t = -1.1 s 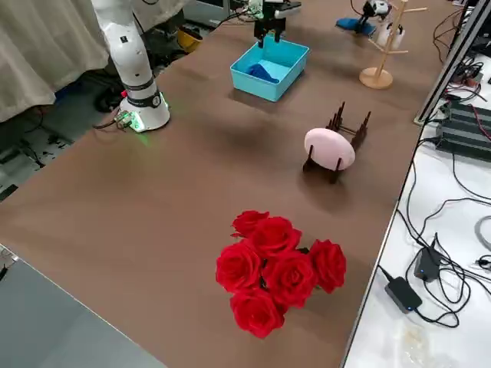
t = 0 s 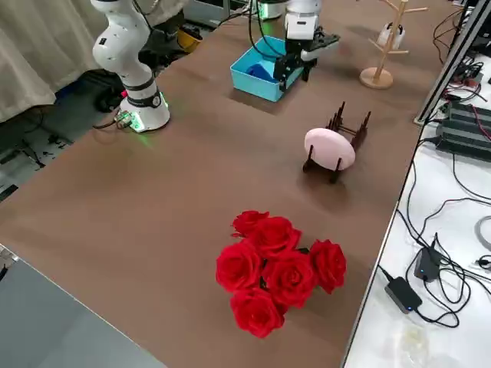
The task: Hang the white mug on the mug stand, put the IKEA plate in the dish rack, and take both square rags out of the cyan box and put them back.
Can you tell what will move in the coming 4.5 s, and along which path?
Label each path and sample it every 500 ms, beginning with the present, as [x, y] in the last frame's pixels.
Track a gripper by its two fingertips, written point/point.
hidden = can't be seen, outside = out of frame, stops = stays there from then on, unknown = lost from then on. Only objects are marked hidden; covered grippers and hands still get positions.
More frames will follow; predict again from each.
blue square rag: hidden hidden [319, 2] [292, 23] [282, 47] [277, 67] stops
robot's left gripper: outside outside outside [296, 21]/[296, 21] [284, 42]/[285, 42] [283, 41]/[292, 39] [325, 4]/outside outside outside outside
robot's right gripper: [283, 91]/[303, 82] [262, 104]/[282, 89] [240, 60]/[263, 43] [226, 13]/outside [236, 28]/[258, 11] [240, 38]/[262, 21] [244, 44]/[265, 27] [246, 45]/[267, 28] [247, 44]/[267, 27] [248, 53]/[268, 36]

